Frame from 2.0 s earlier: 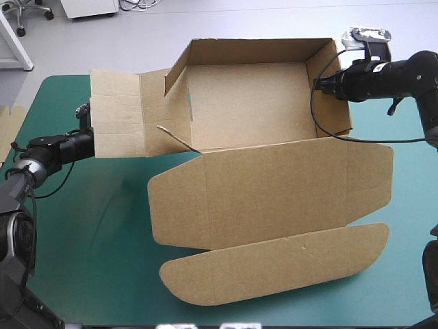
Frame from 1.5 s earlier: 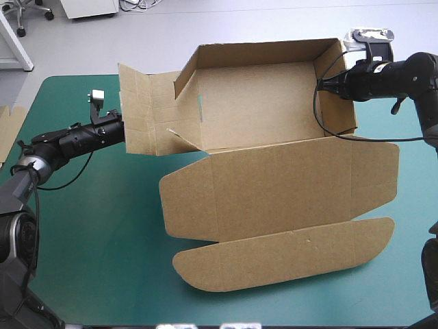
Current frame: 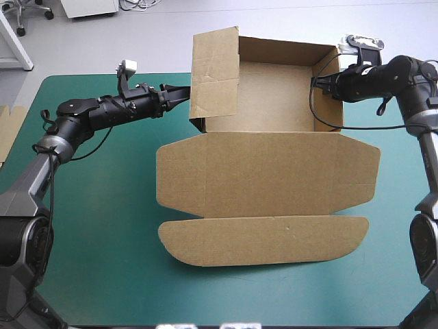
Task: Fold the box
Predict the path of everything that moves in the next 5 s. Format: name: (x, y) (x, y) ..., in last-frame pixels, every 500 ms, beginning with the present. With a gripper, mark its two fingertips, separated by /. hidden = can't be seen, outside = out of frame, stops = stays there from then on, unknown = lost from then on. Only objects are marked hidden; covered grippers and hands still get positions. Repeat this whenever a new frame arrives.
brown cardboard box: (268, 152) (268, 153) (268, 154) (265, 155) (259, 157) (259, 158) (255, 155) (256, 155) (265, 154) (269, 152) (270, 152)
left gripper: (195, 89)/(195, 93) (201, 80)/(201, 85) (206, 71)/(206, 77) (207, 72)/(207, 78) (182, 82)/(181, 87) (105, 76)/(105, 81) (106, 119)/(106, 123) (155, 116)/(155, 120) (177, 94)/(177, 98) (188, 75)/(188, 81) (202, 79)/(202, 85)

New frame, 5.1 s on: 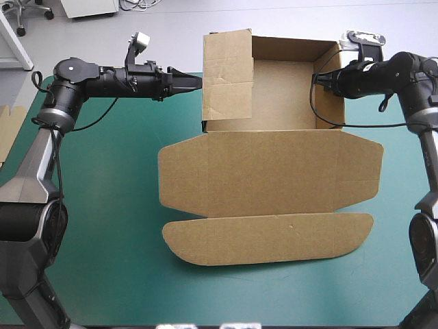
brown cardboard box: (270, 152) (269, 149) (267, 153) (265, 157) (259, 162) (250, 169) (241, 175) (239, 177) (234, 183) (229, 186) (227, 186)
left gripper: (203, 80)/(203, 86) (210, 77)/(210, 84) (210, 83)/(207, 88) (210, 89)/(205, 91) (207, 95)/(200, 95) (199, 99)/(193, 100) (192, 104)/(185, 104) (190, 111)/(184, 111) (188, 119)/(182, 119) (187, 124)/(180, 124) (186, 125)/(180, 125)
right gripper: (325, 88)/(331, 88) (325, 88)/(331, 88) (323, 90)/(329, 90) (321, 93)/(327, 93) (314, 96)/(320, 96) (307, 104)/(313, 104) (300, 112)/(306, 112) (291, 113)/(297, 113) (285, 121)/(291, 121) (281, 125)/(287, 125) (280, 126)/(286, 126)

